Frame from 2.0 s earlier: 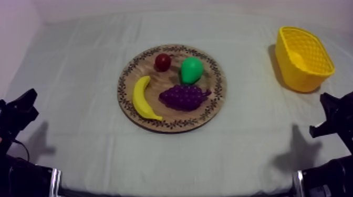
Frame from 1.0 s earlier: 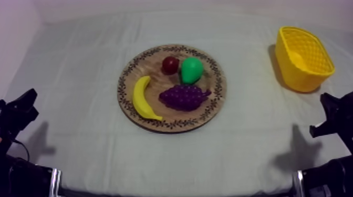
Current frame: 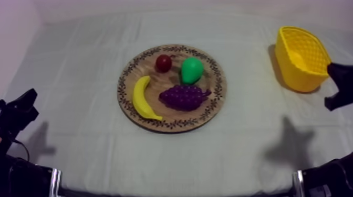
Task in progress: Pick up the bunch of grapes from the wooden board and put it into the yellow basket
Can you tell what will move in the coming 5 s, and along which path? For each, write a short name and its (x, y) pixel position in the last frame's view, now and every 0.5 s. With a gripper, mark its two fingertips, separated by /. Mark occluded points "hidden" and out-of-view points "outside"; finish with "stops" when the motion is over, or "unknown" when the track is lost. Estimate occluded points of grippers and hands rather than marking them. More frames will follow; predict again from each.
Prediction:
purple grape bunch: (184, 97) (184, 97) (184, 97) (184, 97) (184, 97) (184, 97) (184, 97) (184, 97) (184, 97) (184, 97) (184, 90)
robot's right gripper: (333, 71)/(334, 71) (315, 25)/(315, 25) outside (227, 4)/(227, 4) (196, 27)/(196, 27) (190, 48)/(191, 46) (188, 69)/(199, 35) (187, 88)/(197, 54) (187, 102)/(195, 70) (184, 105)/(192, 75) (187, 102)/(192, 81)

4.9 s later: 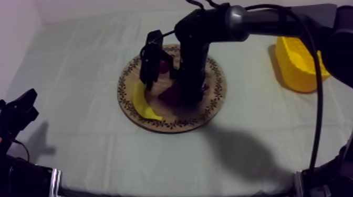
purple grape bunch: (183, 95) (191, 69) (223, 46) (271, 24) (314, 12) (313, 43) (306, 56) (306, 63) stops
robot's right gripper: (187, 102)/(192, 81) (191, 86)/(197, 65) (219, 38)/(230, 20) (269, 2)/outside (307, 12)/(327, 13) (307, 49)/(325, 50) (301, 56)/(320, 56) (296, 45)/(322, 44) (312, 33)/(335, 32) (320, 43)/(341, 41) (318, 75)/(334, 71)

